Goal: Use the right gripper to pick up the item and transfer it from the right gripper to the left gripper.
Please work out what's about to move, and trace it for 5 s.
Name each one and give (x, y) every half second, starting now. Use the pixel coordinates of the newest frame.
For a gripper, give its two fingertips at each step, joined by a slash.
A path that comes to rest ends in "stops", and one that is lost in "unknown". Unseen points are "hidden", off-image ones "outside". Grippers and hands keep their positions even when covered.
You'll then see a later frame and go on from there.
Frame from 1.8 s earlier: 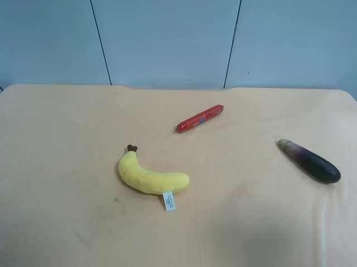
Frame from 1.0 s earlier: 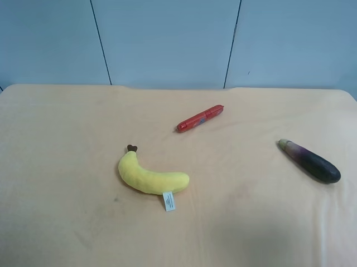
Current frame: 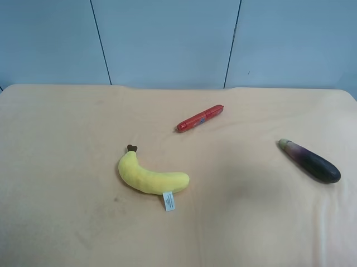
purple eggplant: (310, 162) (310, 162) (310, 162) (310, 162) (310, 162) (310, 162) (308, 160) (306, 157) (304, 156) (304, 149) (288, 116)
right gripper: outside outside outside outside (352, 184)/(353, 170) (331, 181)/(333, 165) (322, 180)/(325, 163) (313, 179)/(317, 161) (306, 178)/(311, 160) (309, 174)/(312, 156) (294, 146)/(294, 131)

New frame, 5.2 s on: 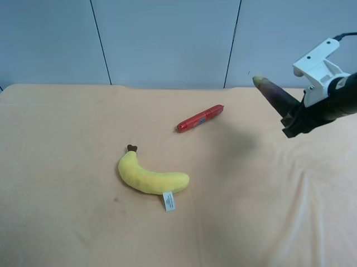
purple eggplant: (281, 101) (238, 64) (212, 27) (213, 11) (211, 8) (217, 7) (223, 5) stops
right gripper: (286, 134)/(284, 120) (246, 108)/(243, 89) (219, 83)/(214, 56) (217, 71)/(212, 36) (214, 69)/(208, 32) (214, 64)/(212, 31) (215, 59)/(216, 29) stops

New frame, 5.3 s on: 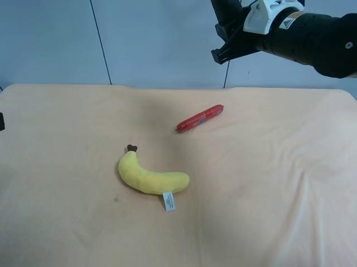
purple eggplant: (225, 5) (226, 12) (226, 19) (226, 26) (221, 46) (189, 68) (176, 74) (174, 74) (174, 72) (175, 71) (176, 70)
left gripper: (3, 121)/(0, 122) (36, 96)/(23, 101) (69, 70)/(46, 79) (101, 45)/(69, 58) (162, 46)/(130, 53) (178, 52)/(143, 58) (187, 49)/(152, 57) (198, 47)/(161, 55) (203, 53)/(166, 60) (198, 56)/(170, 61) (194, 57)/(173, 60)
right gripper: (215, 57)/(218, 29) (213, 58)/(217, 35) (211, 59)/(216, 41) (210, 59)/(215, 47) (206, 72)/(214, 64) (174, 98)/(181, 89) (160, 106)/(167, 96) (157, 105)/(164, 95) stops

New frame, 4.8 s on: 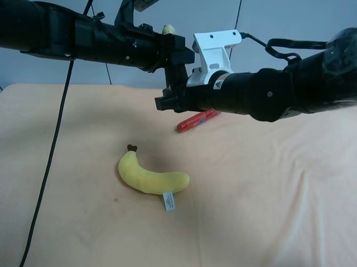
purple eggplant: (176, 70) (176, 70) (177, 70) (178, 70) (178, 70) (178, 70) (177, 70) (176, 70) (158, 78) (82, 117) (75, 134)
left gripper: (194, 57)/(173, 60) (194, 57)/(173, 60) (196, 57)/(174, 60) (197, 57)/(176, 60) (197, 57)/(176, 60) (197, 57)/(175, 60) (195, 57)/(173, 60) (194, 57)/(173, 60) (176, 69)/(155, 70) (102, 112)/(79, 108) (90, 120)/(64, 115)
right gripper: (156, 103)/(164, 93) (156, 104)/(164, 94) (160, 108)/(158, 97) (163, 111)/(153, 99) (164, 109)/(153, 97) (185, 102)/(162, 88) (286, 112)/(225, 93) outside outside outside outside

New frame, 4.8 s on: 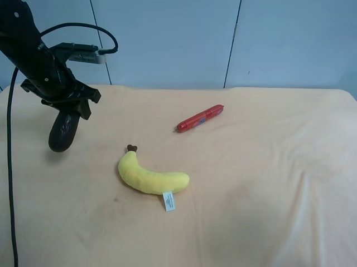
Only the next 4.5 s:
purple eggplant: (66, 123) (88, 149) (104, 156) (109, 159) (112, 161) stops
left gripper: (87, 117)/(65, 112) (95, 124)/(64, 119) (90, 137)/(57, 131) (72, 141)/(35, 135) (61, 143)/(22, 137) outside outside outside outside outside

